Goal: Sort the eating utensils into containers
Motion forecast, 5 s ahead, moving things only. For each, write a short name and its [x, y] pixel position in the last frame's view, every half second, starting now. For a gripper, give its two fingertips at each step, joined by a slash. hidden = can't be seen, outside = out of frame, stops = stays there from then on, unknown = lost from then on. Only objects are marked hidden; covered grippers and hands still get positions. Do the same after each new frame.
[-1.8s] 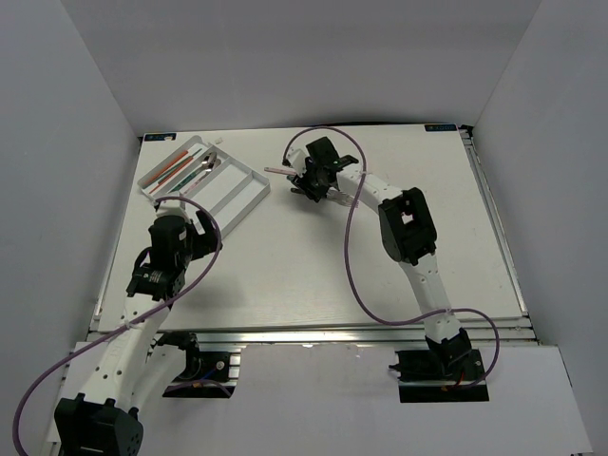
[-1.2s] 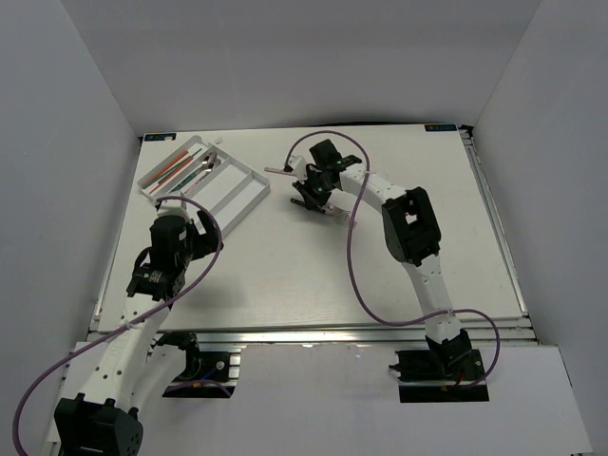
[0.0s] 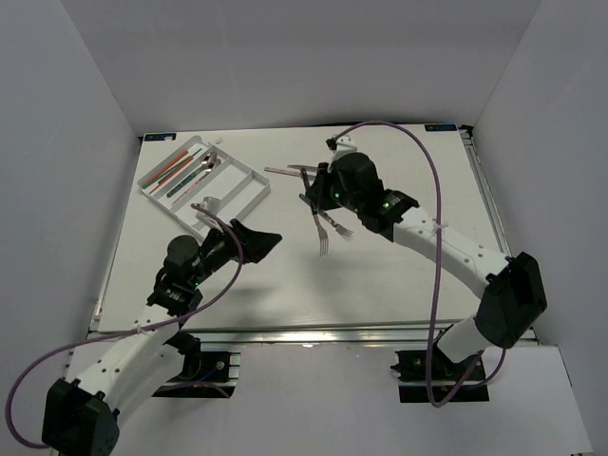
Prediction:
black-handled fork: [314, 212] [300, 213] [287, 214] hidden hidden hidden [206, 189] stops
green-handled fork: [326, 216] [326, 216] [326, 216] [326, 216] [326, 216] [326, 216] [326, 216] [328, 220] [335, 231] [321, 245] [296, 249]
robot's left gripper: [264, 233]/[280, 235] [291, 222]/[302, 225] [298, 220]/[298, 220] [235, 187]/[235, 187] [205, 175]/[205, 175] [204, 174]/[217, 186] [185, 148]/[216, 155] [180, 214]/[211, 205] [193, 221]/[223, 212] [278, 230]/[299, 222] [292, 219]/[294, 218]
robot's right gripper: [309, 192]/[311, 192] [291, 206]/[294, 206] [289, 212]/[310, 212] [378, 209]/[404, 213] [371, 242]/[397, 239] [366, 244]/[392, 240] [332, 231]/[358, 224] [311, 212]/[325, 205] [322, 212]/[324, 211] [310, 233]/[312, 232] [289, 237]/[291, 236]

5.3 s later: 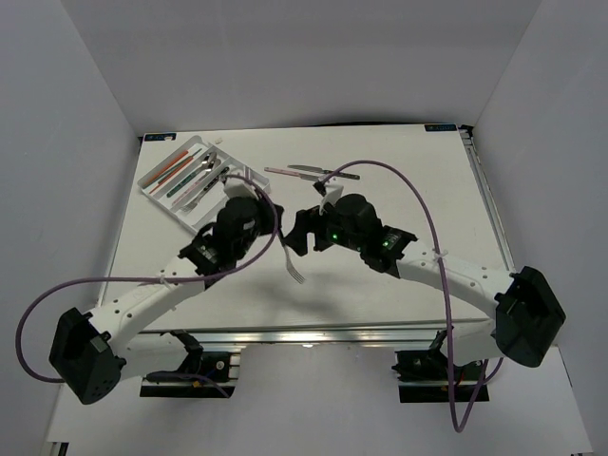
green-handled fork: [284, 244] hidden hidden hidden [214, 196] stops
black-handled knife: [324, 171] [324, 171] [324, 171] [324, 171] [324, 171] [324, 171] [324, 171] [325, 169] [338, 175] [355, 205] [332, 213]
robot's left gripper: [278, 207]/[280, 206] [197, 152]/[199, 153] [208, 155]/[212, 158] [201, 149]/[226, 163] [179, 196]/[213, 189] [173, 231]/[206, 221] [188, 233]/[219, 226] [192, 233]/[223, 227] [199, 233]/[231, 229] [236, 241]/[261, 237] [295, 243]/[314, 239]
robot's right gripper: [286, 238]/[309, 227] [333, 246]/[357, 239] [337, 257]/[360, 246] [335, 257]/[359, 247] [319, 222]/[343, 214] [312, 176]/[329, 167] [343, 175]/[355, 168] [345, 179]/[353, 173] [354, 184]/[355, 183] [361, 236]/[363, 236] [332, 239]/[334, 239]

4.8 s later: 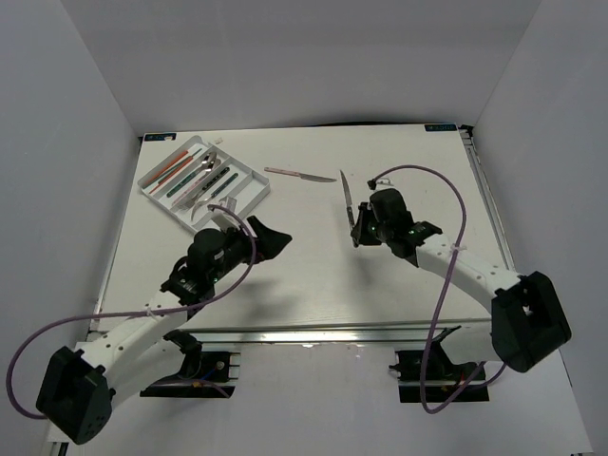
black-handled knife: [349, 209] [302, 219] [272, 178] hidden [236, 206] [233, 210] [233, 211] [233, 211] [233, 211] [233, 211] hidden
pink-handled knife: [300, 175] [300, 175] [300, 175] [300, 175] [300, 175] [300, 175] [300, 175] [300, 175] [300, 175] [304, 178] [324, 189]
robot's left gripper: [271, 241]/[290, 237] [299, 235]/[316, 229] [276, 192]/[278, 192] [230, 197]/[231, 198] [229, 200]/[231, 202] [209, 182]/[234, 198] [249, 143]/[270, 163] [276, 166]/[290, 185] [283, 161]/[295, 180] [296, 175]/[299, 182] [331, 191]/[332, 194]
robot's right gripper: [353, 233]/[355, 233] [312, 247]/[314, 247] [320, 244]/[346, 243] [362, 255]/[386, 253] [349, 274]/[372, 269] [343, 276]/[366, 270] [341, 278]/[364, 273] [333, 292]/[356, 285] [325, 298]/[346, 290] [324, 296]/[344, 286] [333, 298]/[353, 287]

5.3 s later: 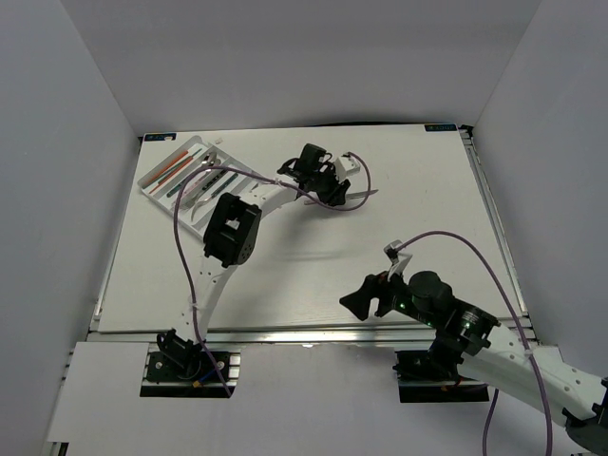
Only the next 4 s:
pink-handled knife: [341, 197] [339, 198] [334, 200] [313, 203] [274, 193] [236, 188] [233, 199] [233, 208] [234, 209]
robot's left gripper: [338, 193]/[343, 203] [326, 198]/[332, 210] [325, 203]/[326, 204] [306, 212]/[308, 214] [260, 194]/[261, 195] [223, 200]/[225, 201] [220, 208]/[222, 209] [209, 197]/[228, 208] [135, 186]/[173, 175]
robot's right gripper: [340, 299]/[360, 288] [350, 299]/[370, 289] [348, 300]/[368, 290] [352, 296]/[371, 285] [357, 296]/[376, 285] [358, 295]/[377, 284] [362, 299]/[381, 287] [363, 296]/[383, 284] [398, 255]/[429, 250]

